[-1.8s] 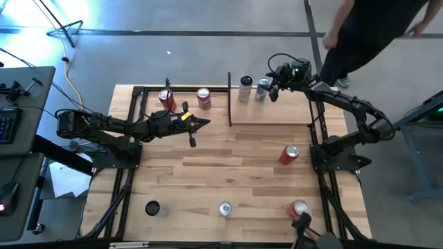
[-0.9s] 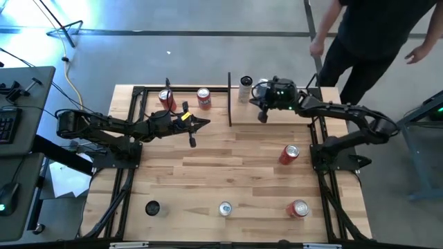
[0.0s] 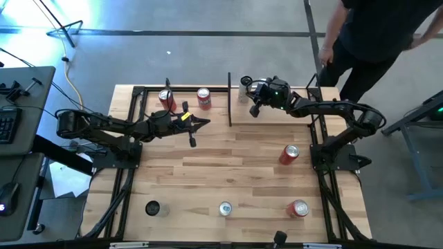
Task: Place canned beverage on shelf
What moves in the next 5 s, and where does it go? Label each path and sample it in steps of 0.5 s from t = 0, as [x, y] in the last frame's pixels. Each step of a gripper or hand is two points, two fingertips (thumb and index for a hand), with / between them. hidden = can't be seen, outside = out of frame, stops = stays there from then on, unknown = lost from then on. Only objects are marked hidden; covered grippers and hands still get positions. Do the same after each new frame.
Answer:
red soda can: [289, 154] [289, 154] [289, 154] [289, 154] [289, 154] [289, 154] [289, 154] [286, 151] [277, 131] [280, 97] [278, 93]
hand on the left: [331, 61]/[325, 65] [347, 47]/[343, 51] [355, 40]/[350, 45] [363, 34]/[357, 40] [385, 20]/[377, 27] outside outside outside outside outside outside
robot's right gripper: [246, 94]/[246, 94] [246, 92]/[246, 92] [246, 90]/[246, 90] [253, 117]/[253, 117] [283, 141]/[284, 137] [291, 156]/[298, 144] [288, 157]/[292, 145] [286, 155]/[290, 145] [277, 122]/[285, 115] [278, 94]/[286, 88] [275, 90]/[283, 84]

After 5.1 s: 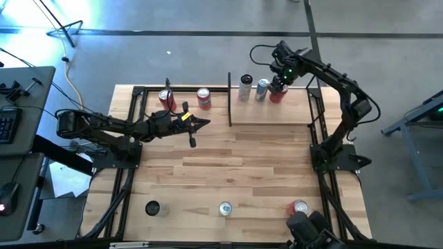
robot's left gripper: [210, 121]/[210, 121] [210, 121]/[210, 121] [210, 121]/[210, 121] [211, 121]/[211, 121] [211, 121]/[211, 121] [210, 119]/[210, 119] [212, 110]/[212, 110] [206, 97]/[209, 103] [201, 92]/[206, 101] [203, 91]/[209, 98] [202, 88]/[209, 95]
robot's right gripper: [275, 90]/[283, 83] [276, 87]/[284, 78] [278, 83]/[280, 81] [269, 113]/[270, 112] [267, 124]/[267, 123] [262, 128]/[262, 127] [257, 130]/[258, 129] stops

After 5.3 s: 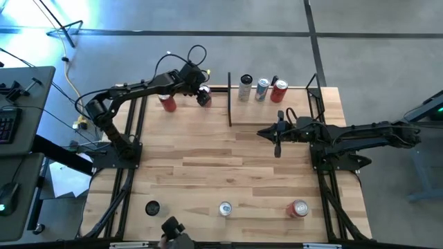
red soda can with label: [205, 97] [203, 97] [203, 97] [203, 97] [203, 97] [203, 97] [203, 97] [204, 103] [207, 112] [218, 127] [234, 143]
robot's left gripper: [199, 86]/[206, 93] [200, 86]/[207, 93] [196, 85]/[203, 91] [196, 86]/[203, 93] [196, 86]/[203, 93] [195, 85]/[203, 93] [197, 87]/[205, 96] [201, 89]/[207, 96] [201, 96]/[208, 104] [217, 126]/[222, 136] [230, 133]/[237, 142]

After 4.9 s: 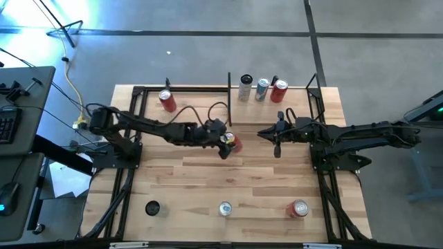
red soda can with label: [233, 142] [238, 144] [239, 149] [238, 149] [238, 149] [238, 149] [239, 148] [239, 148] [239, 148] [239, 148] [246, 143]
robot's left gripper: [228, 133]/[235, 142] [236, 134]/[242, 144] [237, 138]/[242, 149] [238, 136]/[244, 149] [233, 135]/[236, 149] [224, 132]/[227, 139] [228, 136]/[229, 139] [231, 144]/[231, 144] stops
robot's right gripper: [257, 134]/[257, 133] [256, 135]/[256, 134] [255, 135]/[255, 135] [256, 136]/[256, 135] [254, 141]/[255, 133] [247, 154]/[247, 153] [239, 155]/[239, 155] [250, 144]/[250, 144] [243, 152]/[245, 142] [237, 149]/[241, 135] [235, 148]/[239, 136]

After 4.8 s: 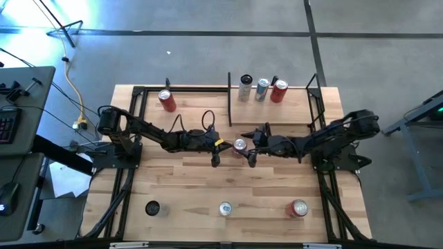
red soda can with label: [239, 148] [255, 136] [275, 120] [286, 107] [283, 105] [282, 104] [284, 105] [284, 105] [284, 104] [292, 98] [293, 97]
robot's right gripper: [235, 149]/[240, 135] [237, 149]/[238, 138] [271, 123]/[274, 111] [280, 107]/[288, 98] [275, 105]/[282, 96] [275, 103]/[283, 95] [278, 94]/[288, 86] [275, 105]/[276, 104] [279, 106]/[279, 105] [290, 100]/[290, 100] [286, 100]/[286, 100]

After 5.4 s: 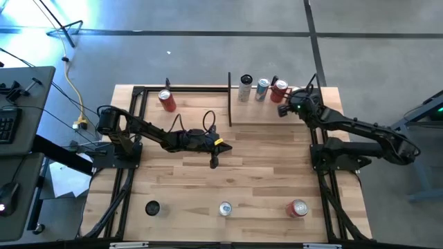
robot's right gripper: [290, 97]/[290, 97] [294, 98]/[294, 98] [302, 99]/[302, 99] [304, 96]/[304, 96] [298, 97]/[298, 97] [301, 96]/[301, 96] [294, 136]/[294, 136] [304, 184]/[305, 182] [300, 210]/[308, 196] stops

